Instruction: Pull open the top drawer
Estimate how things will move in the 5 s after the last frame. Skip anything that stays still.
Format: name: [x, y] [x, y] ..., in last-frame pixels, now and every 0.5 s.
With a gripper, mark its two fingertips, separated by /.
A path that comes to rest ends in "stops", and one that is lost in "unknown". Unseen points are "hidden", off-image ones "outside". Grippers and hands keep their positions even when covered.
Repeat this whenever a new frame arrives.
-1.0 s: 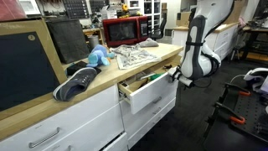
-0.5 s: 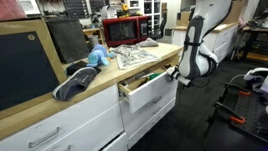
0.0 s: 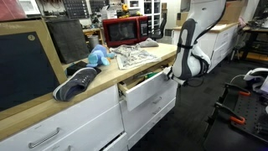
white-fronted wooden drawer: [146, 77] [144, 76] [142, 75] [142, 75] [142, 75] [142, 75] [147, 77] [158, 82] [170, 87] stops
gripper: [179, 86]/[169, 80] [174, 83]/[164, 76] [169, 73]/[159, 65] [170, 67]/[160, 59] [170, 71]/[162, 63] [172, 74]/[165, 67] [174, 78]/[166, 71] [185, 86]/[174, 78] [192, 89]/[180, 81] [183, 77]/[170, 69] [180, 71]/[165, 65]

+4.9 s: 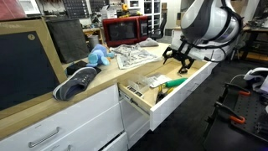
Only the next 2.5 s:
gripper: [179, 71]/[165, 64] [184, 72]/[170, 68] [185, 67]/[171, 63] [185, 67]/[171, 64] [179, 61]/[167, 60] [176, 52]/[164, 53]

